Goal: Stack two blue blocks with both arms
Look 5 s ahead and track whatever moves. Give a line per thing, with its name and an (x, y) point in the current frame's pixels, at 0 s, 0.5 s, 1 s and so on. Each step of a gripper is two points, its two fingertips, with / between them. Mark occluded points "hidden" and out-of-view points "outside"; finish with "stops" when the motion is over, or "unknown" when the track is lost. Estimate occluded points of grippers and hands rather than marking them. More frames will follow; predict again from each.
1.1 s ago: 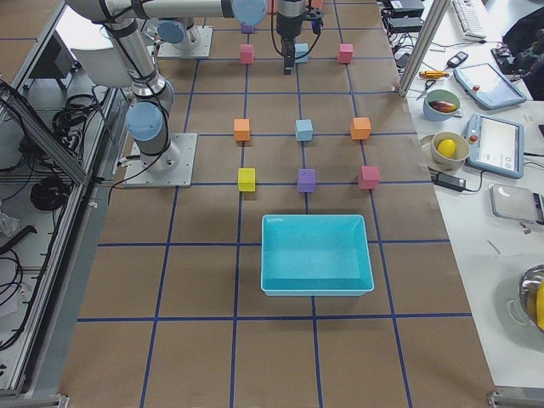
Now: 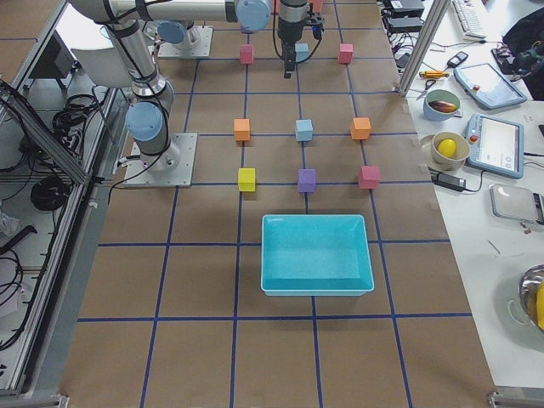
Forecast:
light blue block: (303, 130) (303, 130) (303, 130) (304, 130) (304, 130) (300, 123) (292, 105) (283, 87) (280, 86) stops
right gripper: (287, 78)/(287, 72) (294, 98)/(294, 91) (302, 118)/(301, 110) (308, 135)/(307, 127) (308, 135)/(307, 127) (304, 127)/(303, 120) (294, 109)/(294, 102) (284, 91)/(284, 85) (284, 87)/(284, 81) stops
left gripper: (292, 37)/(292, 32) (296, 43)/(296, 38) (300, 49)/(300, 43) (304, 54)/(303, 48) (304, 55)/(303, 49) (305, 55)/(304, 49) (305, 53)/(304, 48) (306, 51)/(305, 46) (303, 46)/(302, 41) (299, 41)/(299, 36) (295, 36)/(295, 31)

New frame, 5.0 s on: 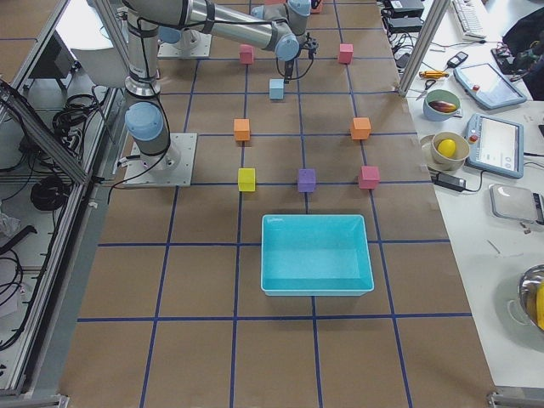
right gripper: (286, 83)/(286, 77) (305, 88)/(306, 82) (305, 86)/(305, 80) (301, 83)/(301, 78) (298, 81)/(298, 75) (296, 79)/(296, 73) stops
left gripper: (295, 36)/(295, 31) (290, 49)/(290, 44) (286, 60)/(286, 55) (283, 71)/(283, 65) (281, 78)/(281, 72) (281, 79)/(281, 73) (282, 80)/(282, 74) (281, 84)/(282, 75) (285, 71)/(285, 64) (289, 57)/(289, 51) (294, 44)/(294, 38)

